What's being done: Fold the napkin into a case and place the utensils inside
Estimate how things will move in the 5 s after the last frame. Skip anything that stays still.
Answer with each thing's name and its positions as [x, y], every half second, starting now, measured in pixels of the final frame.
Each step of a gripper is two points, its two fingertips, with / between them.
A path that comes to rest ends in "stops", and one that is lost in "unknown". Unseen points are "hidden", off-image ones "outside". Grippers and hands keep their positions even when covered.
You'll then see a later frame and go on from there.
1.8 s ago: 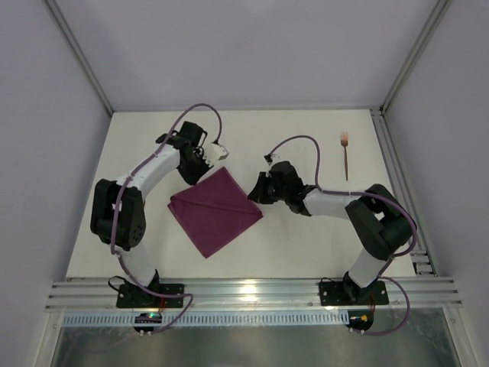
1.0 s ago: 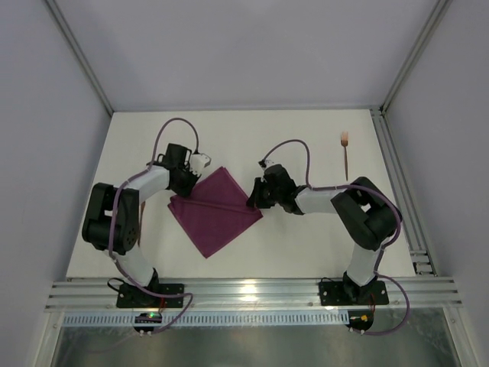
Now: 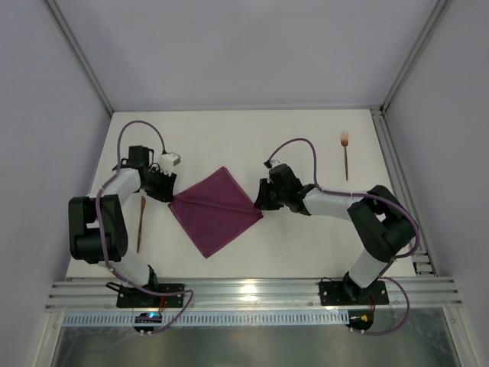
purple cloth napkin: [215, 212] [216, 215] [217, 219] [218, 222] [218, 222] [217, 221] [216, 220] [214, 219] stops
robot's left gripper: [167, 197]/[173, 199] [171, 193]/[174, 195] [171, 203]/[171, 203] [166, 221]/[166, 221] [162, 207]/[162, 208] [177, 213]/[178, 215] [176, 207]/[177, 208] [176, 189]/[179, 192] [175, 197]/[182, 206] [173, 230]/[179, 239] [172, 220]/[177, 227]
robot's right gripper: [255, 206]/[259, 205] [258, 209]/[261, 209] [260, 210]/[260, 210] [261, 213]/[261, 213] [261, 212]/[266, 211] [259, 209]/[264, 208] [258, 219]/[260, 219] [260, 219]/[266, 218] [242, 177]/[251, 177] [232, 174]/[240, 175] [235, 182]/[236, 182]

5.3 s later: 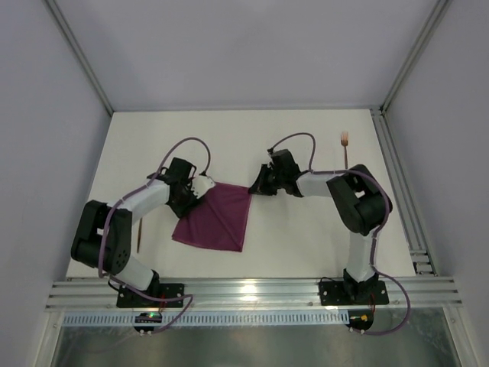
robot's left gripper: [179, 205]/[185, 215] [216, 213]/[216, 231] [227, 259]/[217, 279] [235, 255]/[227, 273] [238, 255]/[230, 272] [236, 266]/[235, 268] [232, 256]/[232, 256] [233, 243]/[233, 243] [234, 238]/[234, 238] stops
robot's right gripper: [249, 192]/[249, 192] [263, 213]/[263, 213] [265, 216]/[265, 216] [265, 215]/[265, 215] [265, 215]/[265, 215] [266, 214]/[266, 214] [265, 212]/[269, 213] [271, 204]/[281, 197] [259, 238]/[263, 219] [249, 244]/[252, 225] [251, 243]/[256, 226]

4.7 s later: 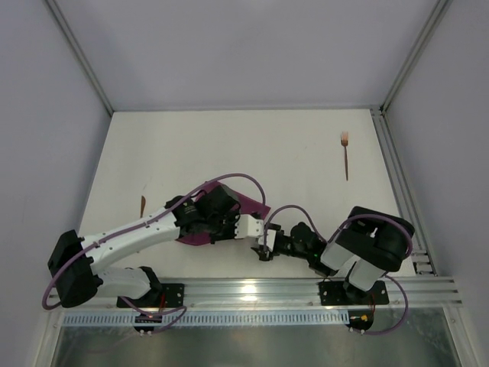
purple cloth napkin: [221, 216] [220, 216] [219, 217] [218, 218] [216, 219] [216, 220] [215, 211] [212, 198] [186, 193] [156, 194] [158, 206]
robot's left gripper: [232, 237]/[232, 237] [234, 237]/[234, 237] [236, 235]/[236, 235] [236, 234]/[236, 234] [235, 229]/[235, 229] [229, 216]/[229, 216] [220, 189]/[220, 189] [209, 166]/[209, 166] [183, 146]/[183, 146] [137, 140]/[137, 140] [170, 160]/[170, 160]
robot's right gripper: [251, 246]/[254, 228] [255, 242]/[260, 223] [253, 237]/[257, 219] [251, 237]/[255, 219] [256, 226]/[257, 220] [252, 215]/[252, 215] [253, 219]/[253, 219] [241, 209]/[241, 209] [203, 197]/[203, 197] [146, 195]/[146, 195] [169, 212]/[169, 212]

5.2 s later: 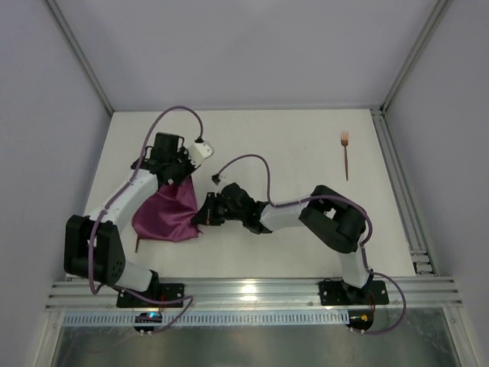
purple cloth napkin: [168, 212] [192, 218] [203, 218] [214, 219] [216, 219] [216, 219] [216, 220] [218, 220] [220, 218] stops
robot's left gripper: [187, 173]/[187, 173] [220, 183]/[220, 183] [231, 183]/[231, 183] [238, 174]/[240, 180] [225, 162]/[230, 174] [186, 225]/[190, 240] [181, 235]/[184, 249] [179, 238]/[182, 255] [184, 243]/[184, 244] [188, 237]/[188, 237] [186, 242]/[186, 242]
robot's right gripper: [191, 222]/[191, 222] [220, 228]/[220, 228] [233, 224]/[233, 224] [246, 231]/[246, 231] [246, 231]/[252, 233] [245, 234]/[253, 235] [248, 238]/[249, 238] [251, 238]/[251, 238] [252, 237]/[253, 237] [257, 225]/[267, 222] [244, 253]/[247, 235]

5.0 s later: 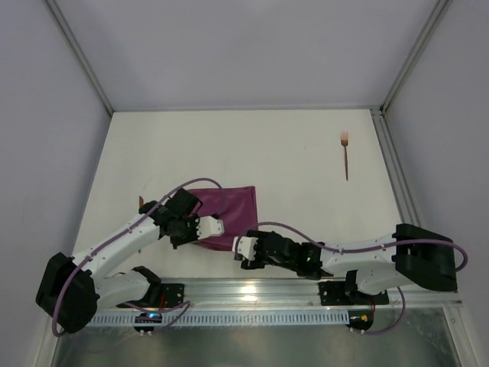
purple cloth napkin: [222, 218] [221, 219] [220, 221] [221, 220] [224, 215] [224, 215] [226, 216] [230, 218] [233, 223] stops
robot's left gripper: [187, 242]/[187, 242] [185, 245]/[185, 245] [185, 248]/[185, 250] [184, 247]/[185, 249] [180, 223]/[181, 233] [175, 215]/[178, 232] [177, 231]/[180, 236] [183, 201]/[186, 207] [181, 182]/[190, 192] [186, 198]/[199, 203] [193, 199]/[202, 202]
robot's right gripper: [244, 253]/[247, 235] [254, 253]/[254, 236] [250, 242]/[261, 234] [252, 251]/[257, 250] [254, 240]/[265, 240] [258, 188]/[270, 185] [260, 195]/[264, 193] [268, 223]/[269, 222] [270, 227]/[277, 225] [251, 203]/[253, 202] [242, 209]/[242, 208]

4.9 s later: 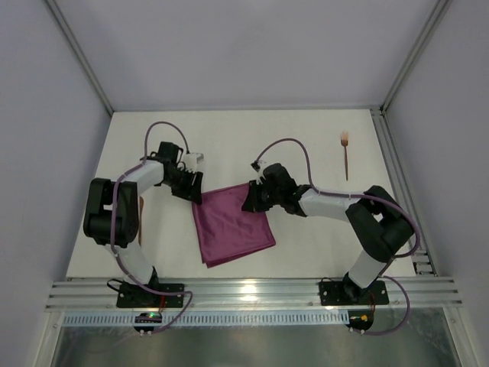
purple cloth napkin: [233, 223] [233, 224] [235, 224] [244, 226] [250, 225] [252, 224] [254, 223] [258, 225] stops
robot's left gripper: [193, 200]/[202, 203] [199, 199]/[201, 199] [202, 200]/[202, 200] [213, 213]/[213, 213] [220, 207]/[220, 207] [225, 201]/[225, 201] [230, 221]/[230, 221] [230, 239]/[230, 239] stops
robot's right gripper: [242, 208]/[244, 208] [239, 210]/[240, 210] [243, 213]/[243, 213] [249, 213]/[249, 213] [253, 212]/[253, 212] [252, 227]/[252, 227] [254, 228]/[254, 228] [260, 227]/[260, 227] [278, 188]/[288, 191] [272, 193]/[278, 193] [272, 193]/[272, 193]

